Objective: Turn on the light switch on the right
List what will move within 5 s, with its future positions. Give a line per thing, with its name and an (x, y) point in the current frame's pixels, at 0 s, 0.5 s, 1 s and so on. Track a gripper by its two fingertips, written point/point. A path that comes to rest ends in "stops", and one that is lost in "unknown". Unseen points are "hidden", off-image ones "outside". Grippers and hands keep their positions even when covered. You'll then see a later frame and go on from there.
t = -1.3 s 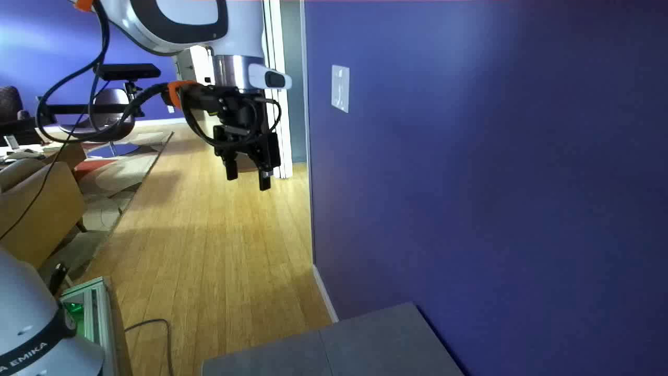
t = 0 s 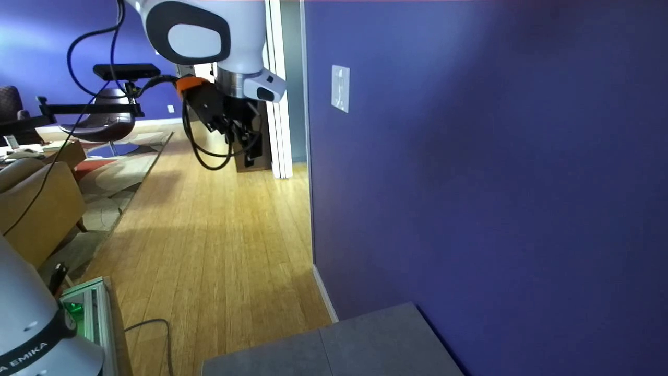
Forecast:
gripper: (250, 166)/(232, 144) (259, 154)/(253, 135) (283, 131)/(283, 125) (302, 104)/(302, 104) (302, 104)/(302, 104) (314, 105)/(314, 105) (325, 103)/(325, 103) (333, 102)/(333, 101) (337, 99)/(337, 99) stops

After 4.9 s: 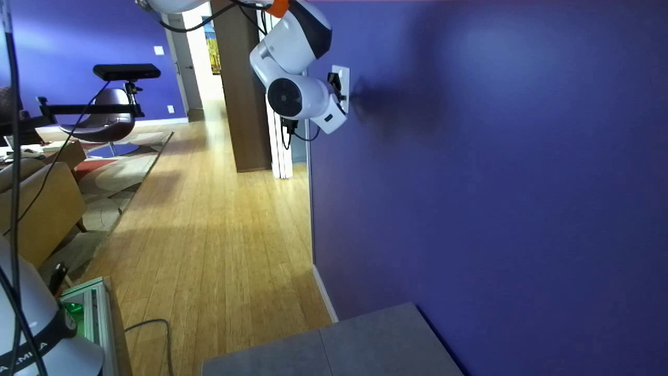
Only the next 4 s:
gripper: (340, 99)/(340, 98) (340, 98)/(340, 98) (340, 95)/(340, 95) (341, 92)/(341, 91) (340, 91)/(341, 90) (338, 96)/(338, 96) (309, 115)/(310, 101) (315, 132)/(309, 108) (307, 132)/(297, 113)

